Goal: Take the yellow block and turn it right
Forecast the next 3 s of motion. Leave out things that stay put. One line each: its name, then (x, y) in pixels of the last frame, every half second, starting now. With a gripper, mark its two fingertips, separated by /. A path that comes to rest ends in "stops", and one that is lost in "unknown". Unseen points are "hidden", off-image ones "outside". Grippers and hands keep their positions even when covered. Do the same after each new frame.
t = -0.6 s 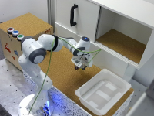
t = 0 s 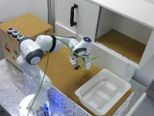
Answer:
yellow block: (81, 67) (81, 68) (81, 70) (81, 71) (82, 72) stops
gripper: (84, 66)/(83, 63) (83, 66)/(82, 64) (82, 69)/(83, 67) (81, 70)/(83, 68) (82, 70)/(84, 68) (80, 70)/(86, 65) (80, 69)/(85, 64)

